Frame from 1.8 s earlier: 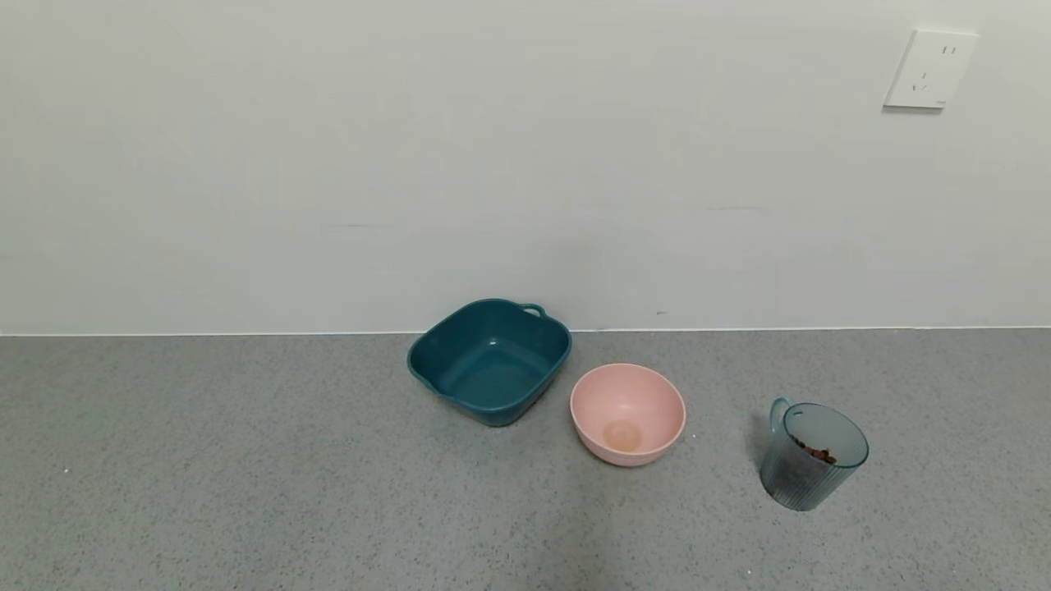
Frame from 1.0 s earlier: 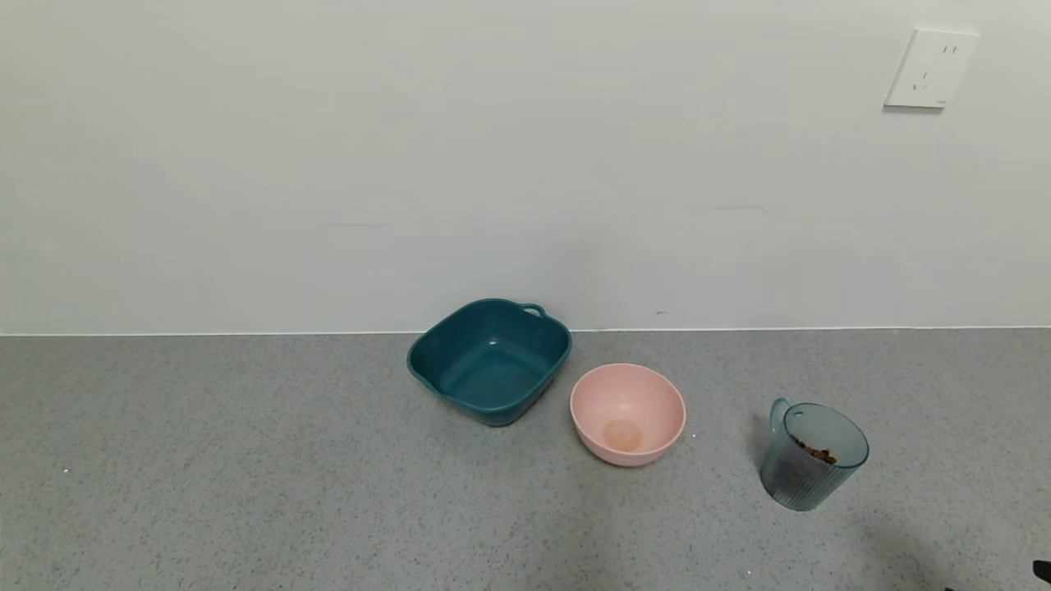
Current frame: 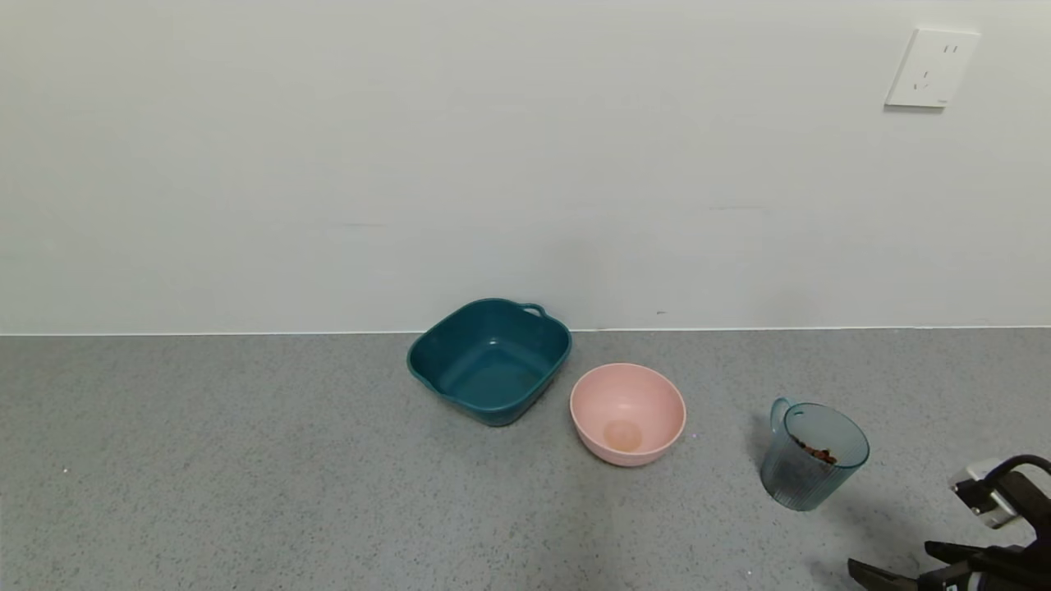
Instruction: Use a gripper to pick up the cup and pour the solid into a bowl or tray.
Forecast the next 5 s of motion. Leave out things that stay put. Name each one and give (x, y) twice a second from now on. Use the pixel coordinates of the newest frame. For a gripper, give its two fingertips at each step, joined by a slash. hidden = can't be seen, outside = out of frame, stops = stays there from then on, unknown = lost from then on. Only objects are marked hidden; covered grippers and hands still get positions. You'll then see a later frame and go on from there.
robot's right gripper: (857, 566)/(932, 547) (830, 545)/(901, 528) (810, 532)/(879, 516) (794, 508)/(862, 494) (786, 497)/(852, 484) (780, 481)/(846, 470) (773, 469)/(839, 458) (766, 456)/(830, 445) (762, 458)/(826, 447) stops

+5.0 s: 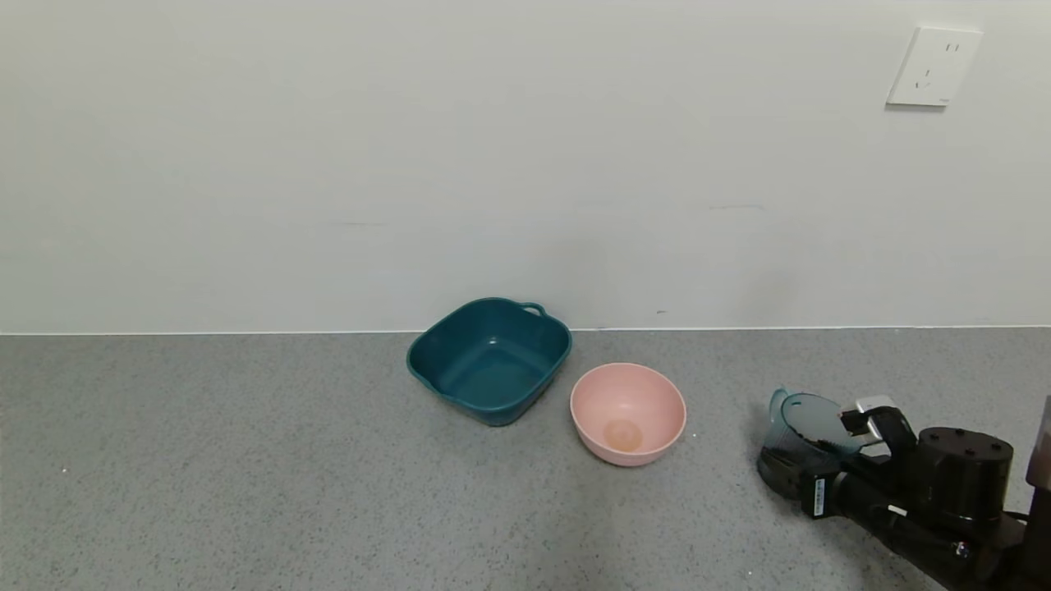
translucent blue cup: (808, 443) (813, 426) (819, 408) (818, 378) (811, 346) (787, 322) (749, 323) (720, 326) (706, 333) (695, 339) (691, 343)
brown coffee beans: (803, 456) (808, 439) (812, 423) (810, 395) (803, 365) (781, 342) (747, 339) (724, 337) hidden hidden hidden
robot's right gripper: (769, 454)/(820, 446) (770, 453)/(820, 444) (774, 420)/(825, 411) (775, 401)/(826, 392) (773, 354)/(825, 344) (748, 338)/(798, 319) (705, 343)/(750, 313) (698, 352)/(736, 314) (701, 361)/(734, 316) (695, 368)/(717, 317) (697, 365)/(710, 312)

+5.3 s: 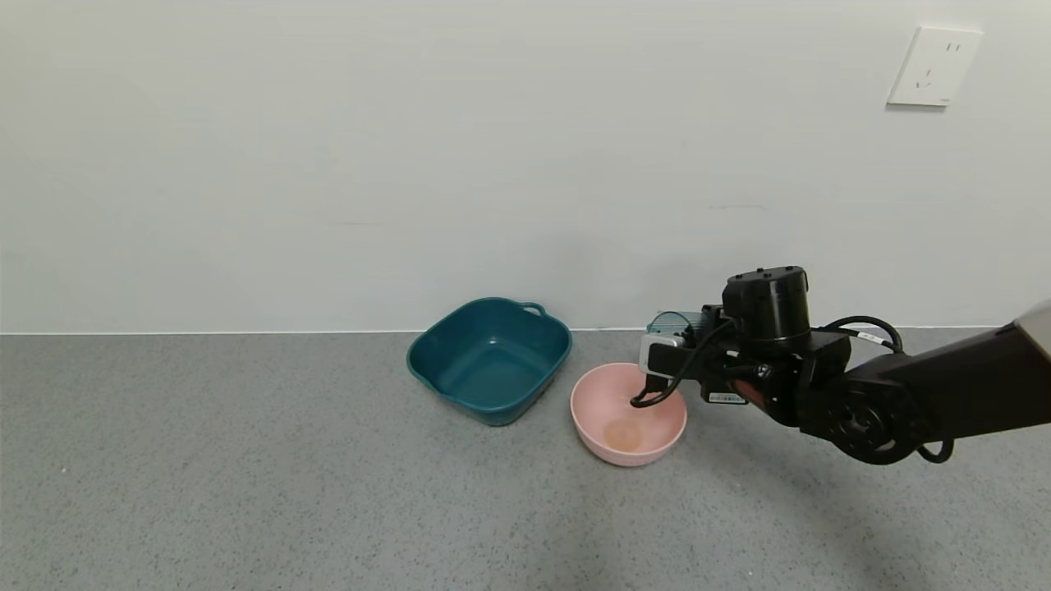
brown coffee beans: hidden hidden hidden (673, 355) (664, 369) (656, 384) (648, 392) (634, 414) (629, 424) stops
robot's right gripper: (701, 365)/(708, 311) (704, 367)/(706, 313) (702, 359)/(700, 306) (701, 356)/(695, 305) (702, 362)/(695, 310) (702, 353)/(693, 303) (700, 356)/(687, 306) (699, 353)/(687, 303) (702, 358)/(692, 308) (695, 365)/(694, 313) (692, 372)/(704, 319)

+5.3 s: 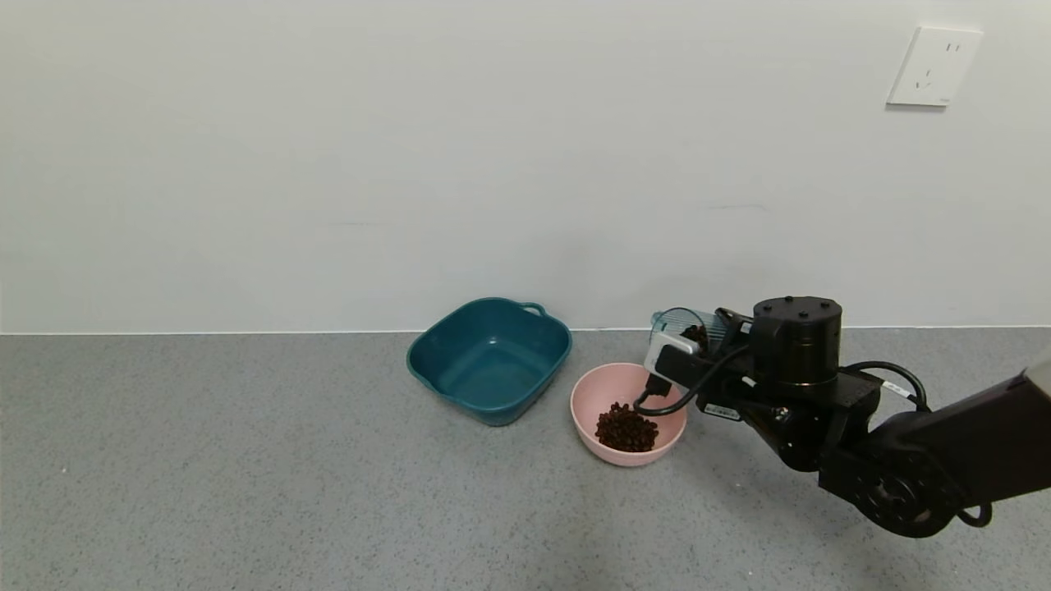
translucent blue cup: (695, 346) (718, 340) (738, 338) (752, 340) (766, 344) (781, 349) (795, 355) (802, 359) stops
robot's right gripper: (698, 367)/(720, 315) (714, 356)/(750, 313) (720, 359)/(769, 334) (724, 351)/(777, 342) (741, 347)/(794, 349) (759, 352)/(810, 357) (774, 358)/(823, 364) (771, 359)/(828, 366) (768, 361)/(829, 368) (776, 358)/(841, 362) (818, 365)/(895, 360)

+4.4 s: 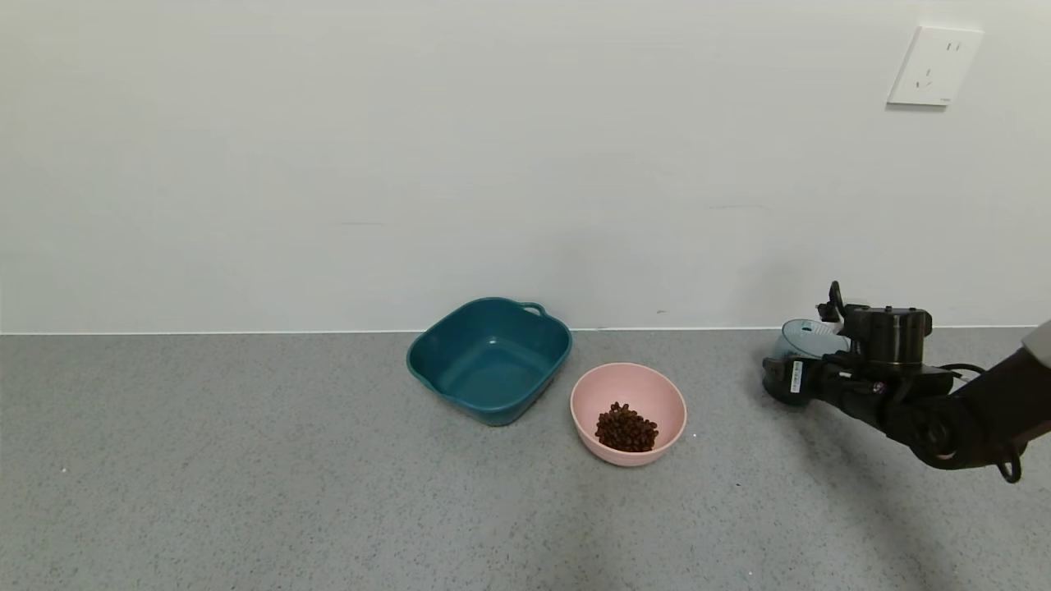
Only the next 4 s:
robot's right gripper: (772, 361)/(836, 366) (807, 362)/(880, 359) (876, 392)/(967, 380) (1018, 430)/outside outside outside outside outside outside/(1008, 493)

